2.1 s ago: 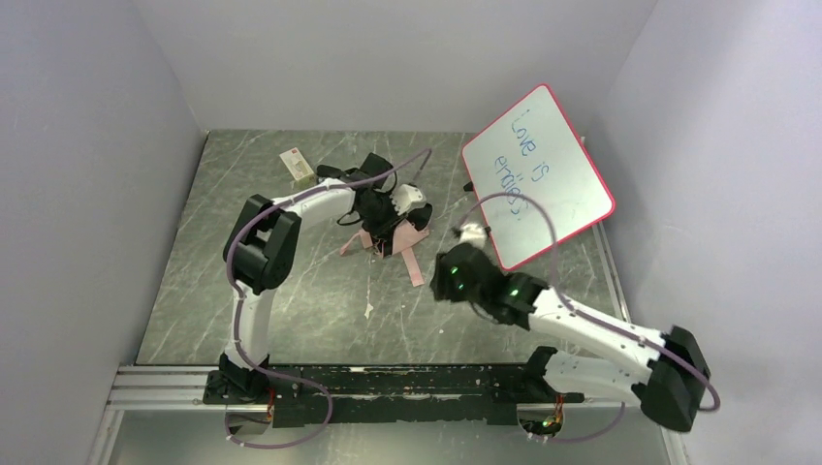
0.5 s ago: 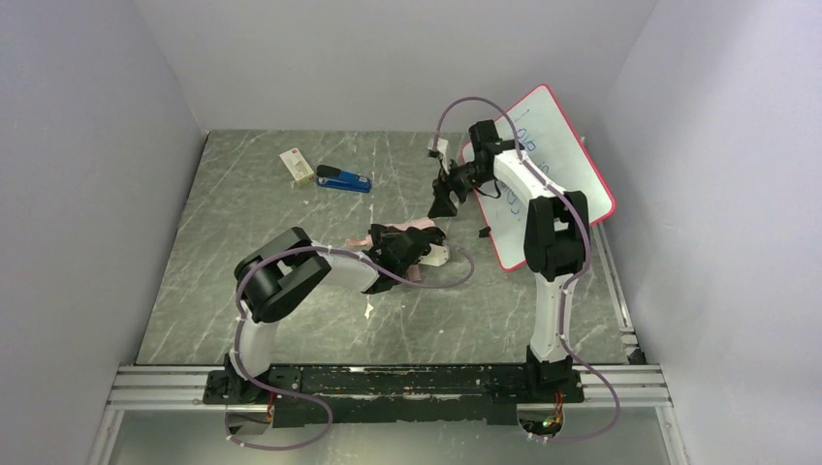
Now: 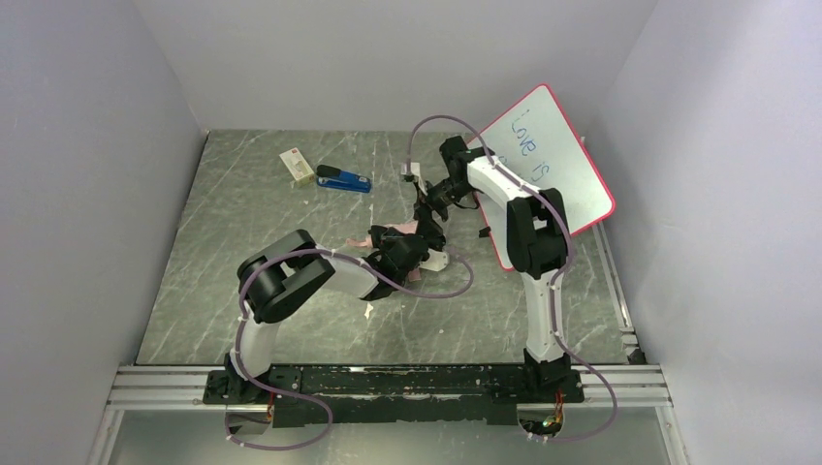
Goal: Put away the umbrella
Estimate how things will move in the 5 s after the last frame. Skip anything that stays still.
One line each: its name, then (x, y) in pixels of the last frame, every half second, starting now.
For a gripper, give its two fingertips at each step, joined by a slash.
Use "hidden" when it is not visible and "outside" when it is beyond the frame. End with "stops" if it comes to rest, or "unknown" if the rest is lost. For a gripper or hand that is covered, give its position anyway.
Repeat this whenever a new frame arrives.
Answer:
robot's left gripper: (392, 232)/(393, 238) (392, 233)/(393, 239) (386, 236)/(387, 249) (344, 219)/(350, 233) (357, 185)/(364, 203) (382, 205)/(385, 223) (386, 208)/(389, 225) (391, 230)/(393, 245) (395, 237)/(395, 253) (395, 242)/(394, 252) (397, 246)/(397, 256)
robot's right gripper: (414, 240)/(414, 220) (412, 242)/(412, 233) (410, 247)/(411, 238) (410, 246)/(412, 236) (409, 250)/(412, 237) (404, 248)/(407, 234) (404, 249)/(407, 235) (403, 249)/(407, 235) (404, 250)/(407, 236) stops

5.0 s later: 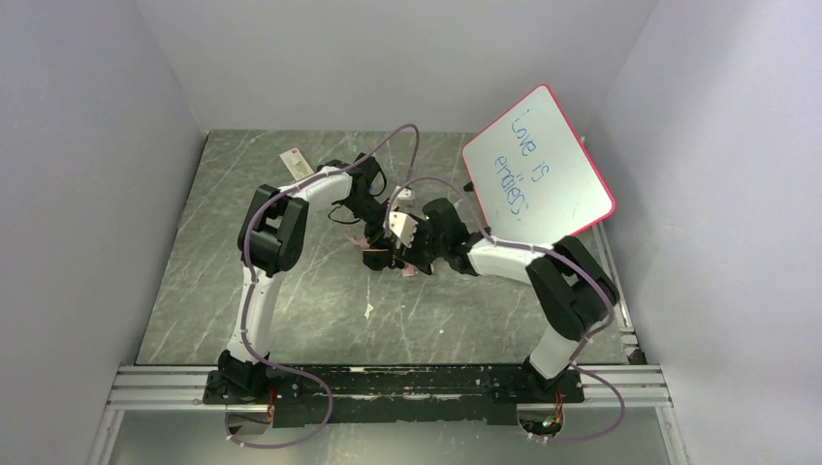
robot's right gripper: (405, 257)/(411, 236) (421, 250)/(439, 237) (424, 266)/(440, 265) (394, 274)/(415, 270) (398, 271)/(417, 266) (395, 267)/(408, 264) (400, 266)/(416, 263) (403, 266)/(412, 264) (414, 258)/(414, 258) (410, 275)/(410, 275) (416, 298)/(416, 298)

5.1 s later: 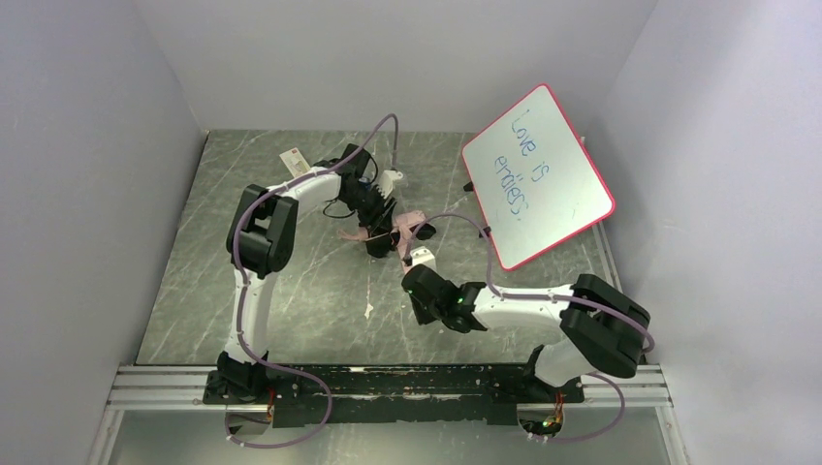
robot's right gripper: (417, 308)/(417, 308) (426, 284)/(437, 282) (425, 274)/(436, 283) (415, 271)/(422, 283) (413, 264)/(419, 276) (413, 255)/(417, 267) (410, 252)/(414, 262) (405, 241)/(410, 253) (401, 232)/(407, 243) (397, 231)/(403, 239) (397, 228)/(403, 234)

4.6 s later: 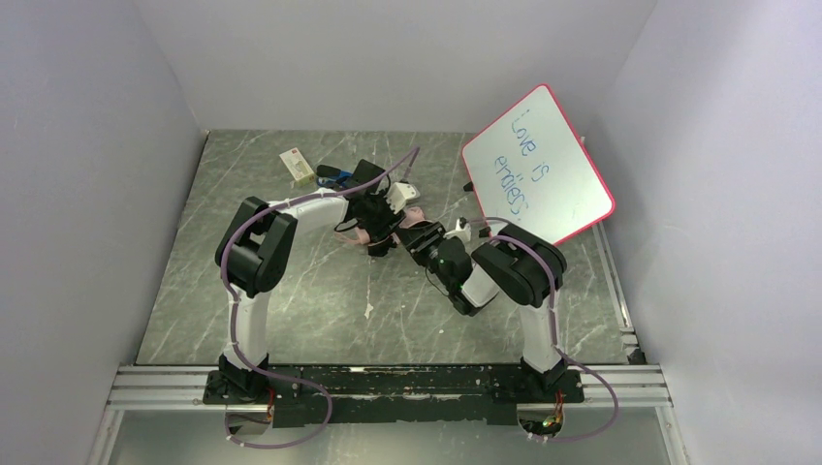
robot's right gripper: (397, 229)/(403, 236) (398, 229)/(403, 235) (408, 238)/(408, 238) (420, 251)/(420, 251) (419, 239)/(419, 239) (412, 223)/(412, 223) (409, 218)/(409, 220) (404, 209)/(407, 217) (404, 212)/(405, 215) (405, 206)/(405, 211) (404, 205)/(405, 210)

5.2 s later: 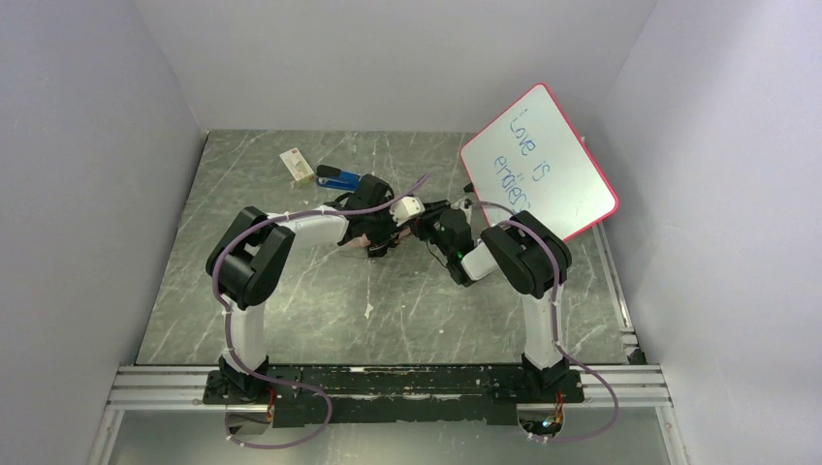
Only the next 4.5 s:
pink and black folded umbrella: (392, 234) (392, 234) (392, 234) (381, 257) (378, 263) stops
robot's left gripper: (384, 227)/(390, 240) (384, 227)/(390, 240) (384, 227)/(390, 240) (375, 250)/(378, 264) (373, 253)/(376, 270) (365, 216)/(374, 243) (320, 163)/(347, 180) (292, 162)/(325, 176) (282, 167)/(318, 179) (267, 179)/(305, 187)
robot's right gripper: (403, 203)/(404, 209) (411, 202)/(413, 208) (431, 216)/(432, 220) (458, 210)/(461, 213) (464, 227)/(468, 231) (463, 223)/(473, 228) (459, 198)/(488, 203) (445, 203)/(480, 197) (449, 203)/(486, 199) (473, 198)/(512, 199)

